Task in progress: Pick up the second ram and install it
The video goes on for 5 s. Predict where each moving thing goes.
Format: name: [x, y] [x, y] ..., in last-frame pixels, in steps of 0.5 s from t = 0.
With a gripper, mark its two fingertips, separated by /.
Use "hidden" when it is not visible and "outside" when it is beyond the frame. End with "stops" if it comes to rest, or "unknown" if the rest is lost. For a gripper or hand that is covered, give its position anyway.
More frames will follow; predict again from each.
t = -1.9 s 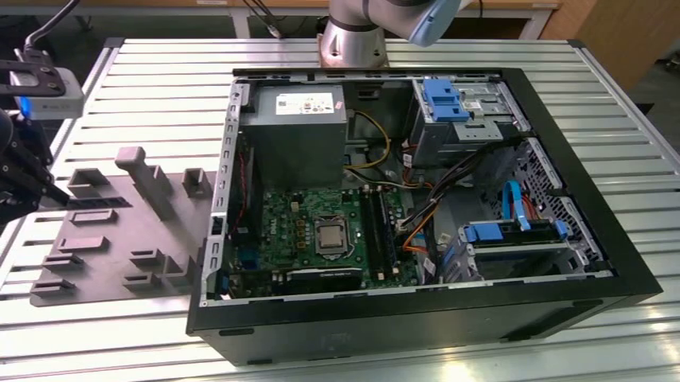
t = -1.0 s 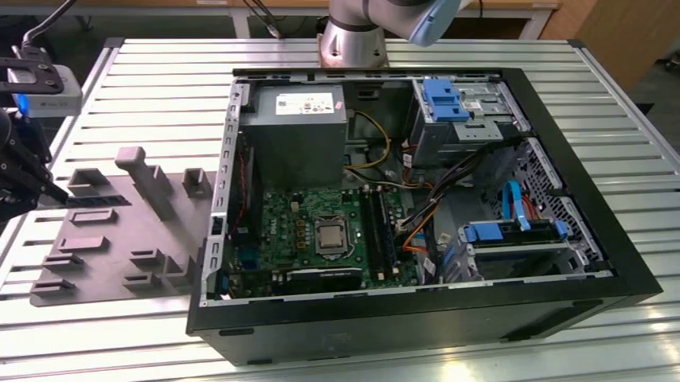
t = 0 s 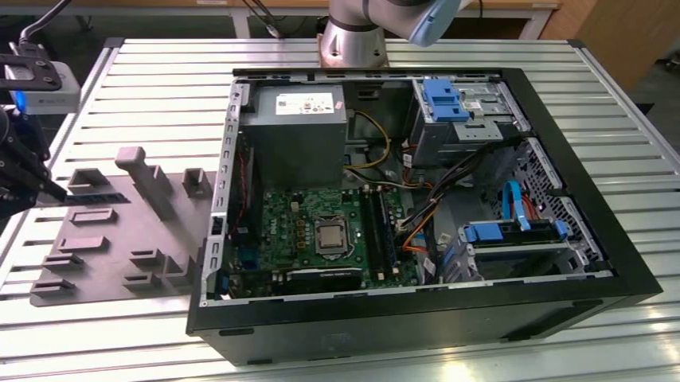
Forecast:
black RAM stick: [70, 199] [69, 198] [69, 198] [68, 196] [67, 195] [66, 195] [65, 193] [64, 192] stops
gripper: [53, 203]/[53, 204] [53, 201]/[52, 202] [52, 200]/[52, 201] [51, 199]/[51, 200] [51, 198]/[50, 199] [50, 197]/[49, 198] [49, 196]/[48, 197] [48, 195]/[48, 196] stops

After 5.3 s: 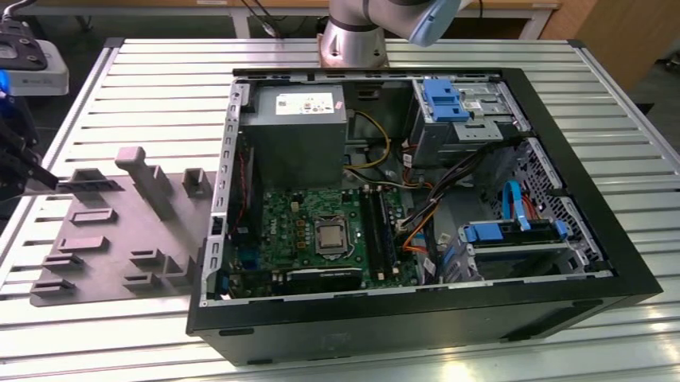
black RAM stick: [59, 188] [58, 186] [57, 185] [56, 184] [55, 183] [54, 182] [53, 180] [52, 180] [51, 179] [50, 177] [47, 175]
gripper: [44, 190]/[43, 191] [42, 188]/[41, 189] [40, 187]/[40, 188] [39, 186]/[38, 187] [38, 185]/[37, 186] [36, 183]/[36, 185] [35, 182]/[35, 183] [34, 181]/[33, 182] [32, 180]/[32, 181] [31, 179]/[31, 180] [28, 176]/[28, 177]

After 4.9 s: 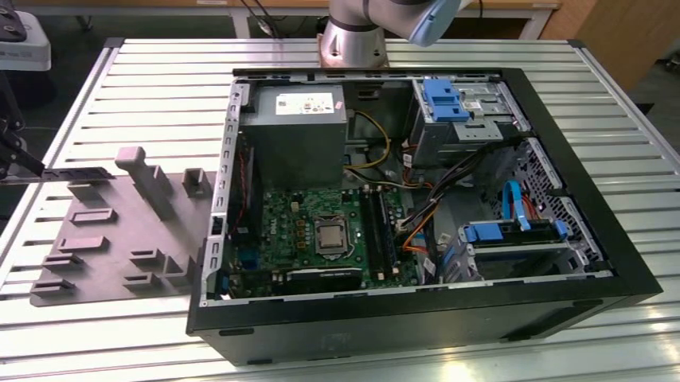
black RAM stick: [48, 175] [46, 174] [44, 172] [42, 170] [40, 167] [38, 165] [36, 163] [33, 161] [31, 158] [29, 156] [27, 153]
gripper: [28, 176]/[28, 178] [27, 175]/[26, 176] [25, 173]/[24, 174] [23, 171]/[22, 173] [20, 169]/[20, 170] [17, 166]/[17, 168] [14, 164]/[14, 165] [12, 162]/[11, 163] [9, 159]/[8, 160] [5, 156]/[5, 157] [2, 153]/[1, 154]

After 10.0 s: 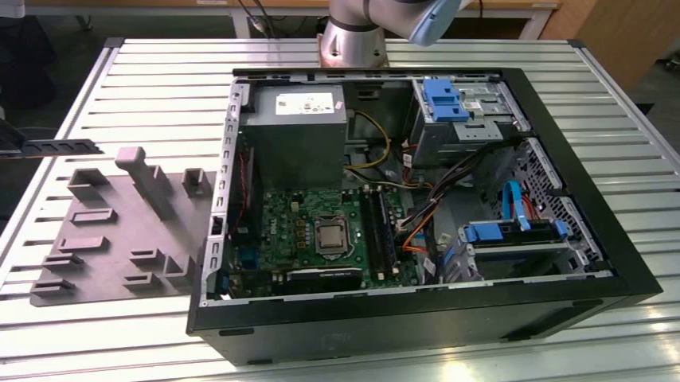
black RAM stick: [32, 149] [34, 149] [37, 149] [39, 149] [42, 149] [48, 149] [52, 149] [58, 149] [64, 149] [70, 148] [77, 147]
gripper: [7, 149]/[6, 150] [8, 149]/[8, 150] [11, 149]/[10, 150] [15, 149]/[15, 150] [20, 148]/[20, 150] [24, 148]/[24, 150] [30, 148]/[29, 149] [36, 148]/[35, 149] [43, 148]/[43, 149] [51, 148]/[51, 149] [59, 147]/[59, 149]

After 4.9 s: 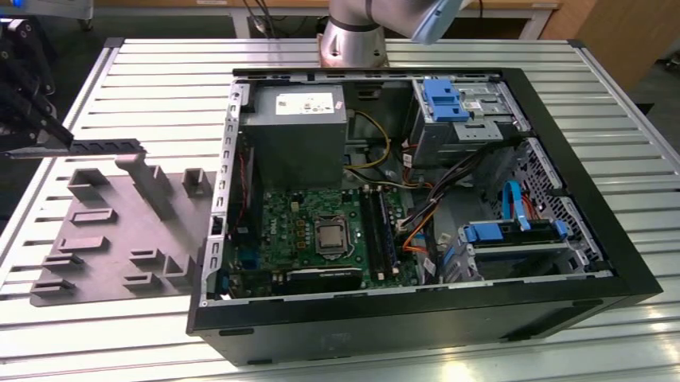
black RAM stick: [75, 147] [82, 147] [88, 147] [94, 147] [102, 147] [108, 146] [115, 146] [120, 146] [126, 146] [132, 145] [137, 145]
gripper: [58, 147]/[57, 149] [65, 147]/[65, 148] [71, 147]/[71, 148] [77, 147]/[77, 148] [84, 146]/[84, 148] [91, 146]/[91, 147] [98, 146]/[97, 147] [104, 146]/[103, 147] [110, 145]/[109, 147] [117, 145]/[117, 146] [124, 145]/[124, 146]

